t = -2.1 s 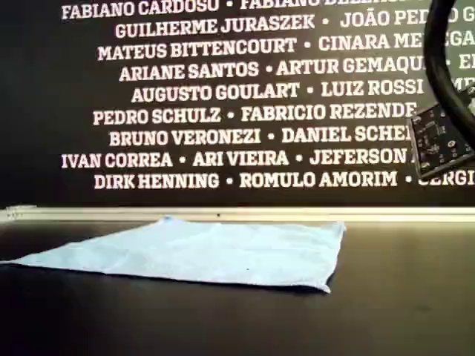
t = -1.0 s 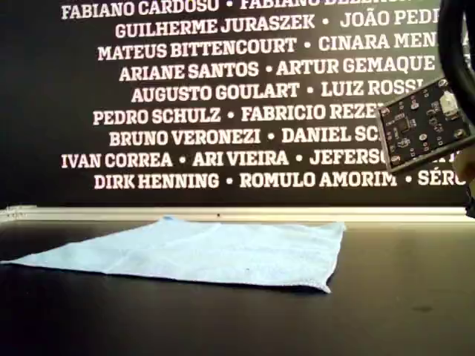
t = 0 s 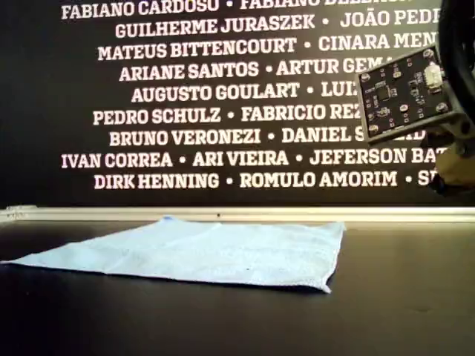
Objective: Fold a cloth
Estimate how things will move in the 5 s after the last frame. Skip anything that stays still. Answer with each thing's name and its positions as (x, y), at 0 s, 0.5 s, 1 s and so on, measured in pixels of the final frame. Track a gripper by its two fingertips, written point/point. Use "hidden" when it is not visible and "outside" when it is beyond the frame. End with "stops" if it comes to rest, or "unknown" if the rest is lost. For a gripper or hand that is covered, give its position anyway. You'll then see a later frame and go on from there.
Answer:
left gripper: outside outside outside outside outside outside (0, 267)/(4, 245) (11, 264)/(25, 241) (23, 259)/(37, 239) (37, 256)/(53, 237) (41, 255)/(55, 239)
right gripper: (437, 192)/(432, 186) (415, 195)/(409, 189) (385, 231)/(376, 219) (335, 279)/(323, 238) (323, 303)/(312, 268) (310, 292)/(299, 258) (310, 288)/(295, 255) (298, 282)/(285, 251) (298, 282)/(285, 251) (295, 280)/(282, 249) (292, 278)/(281, 248)

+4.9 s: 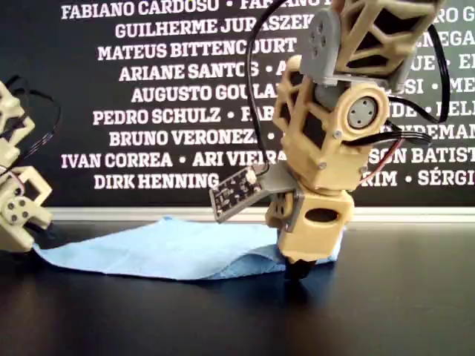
light blue cloth: (206, 249) (206, 249) (207, 250) (212, 250) (212, 257) (217, 247) (223, 238) (229, 228) stops
left gripper: (40, 255)/(56, 237) (44, 254)/(53, 250) (44, 254)/(49, 252) (40, 258)/(45, 255) (11, 271)/(16, 267) (51, 256)/(56, 252) (91, 241)/(95, 238) (131, 226)/(134, 223) (139, 214)/(144, 211) (143, 216)/(148, 213) (145, 220)/(151, 215)
right gripper: (292, 278)/(281, 248) (292, 278)/(281, 249) (292, 277)/(286, 265) (332, 274)/(327, 263) (353, 283)/(347, 271) (341, 260)/(336, 249) (330, 236)/(325, 227) (319, 212)/(315, 205) (316, 210)/(312, 204) (321, 213)/(317, 207) (326, 217)/(320, 209)

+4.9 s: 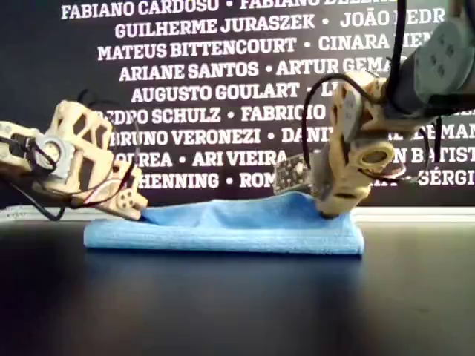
light blue cloth: (228, 229) (227, 233) (223, 237) stops
left gripper: (145, 220)/(150, 217) (145, 219)/(155, 204) (144, 217)/(158, 191) (136, 211)/(154, 182) outside outside outside outside outside outside (16, 271)/(45, 227)
right gripper: (326, 217)/(321, 211) (326, 209)/(314, 197) (325, 174)/(310, 161) (325, 174)/(310, 160) outside outside (448, 163)/(442, 156) (445, 156)/(440, 149) (439, 163)/(434, 157) (424, 234)/(417, 228) (372, 256)/(364, 221)

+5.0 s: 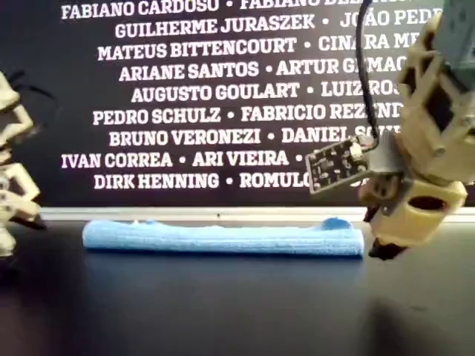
light blue cloth: (223, 238) (223, 238) (223, 238) (223, 238) (223, 238) (223, 238) (224, 239) (225, 239) (221, 240) (214, 244) (204, 250)
left gripper: (16, 271)/(45, 227) (70, 262)/(87, 217) (82, 257)/(97, 214) (94, 253)/(107, 212) (106, 248)/(117, 210) (107, 249)/(118, 220) (108, 249)/(114, 238) (108, 249)/(113, 243) (98, 250)/(103, 245) (77, 254)/(82, 249) (48, 261)/(54, 256)
right gripper: (372, 256)/(364, 221) (352, 266)/(344, 232) (345, 263)/(337, 230) (338, 260)/(330, 228) (332, 257)/(324, 226) (332, 257)/(324, 230) (332, 257)/(327, 243) (332, 257)/(328, 247) (331, 254)/(327, 246) (338, 255)/(333, 247) (350, 258)/(344, 250)

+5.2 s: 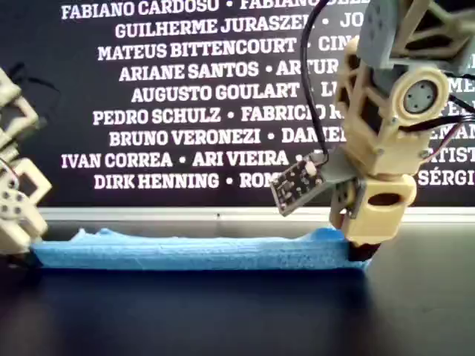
light blue cloth: (200, 252) (190, 259) stops
left gripper: (37, 263)/(42, 258) (21, 269)/(27, 262) (21, 271)/(27, 264) (5, 279)/(30, 255) outside outside outside outside outside outside outside
right gripper: (355, 260)/(349, 251) (345, 268)/(340, 257) (348, 268)/(343, 258) (355, 277)/(340, 257) (368, 227)/(349, 198) outside outside (432, 197)/(419, 182) (408, 305)/(387, 271) (385, 283)/(367, 254) (374, 285)/(356, 254)

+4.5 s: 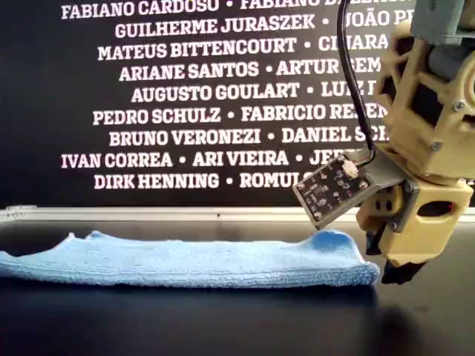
light blue cloth: (189, 263) (189, 263) (189, 263) (189, 263) (187, 262) (181, 259) (158, 254) (135, 254) (114, 255) (107, 256) (103, 257)
right gripper: (385, 283)/(367, 254) (374, 285)/(356, 254) (364, 287)/(344, 254) (356, 289)/(341, 263) (342, 272)/(337, 260) (313, 231)/(308, 223) (203, 220)/(198, 213) (125, 224)/(119, 218) (58, 231)/(53, 226) (54, 231)/(45, 220) (76, 229)/(58, 209)

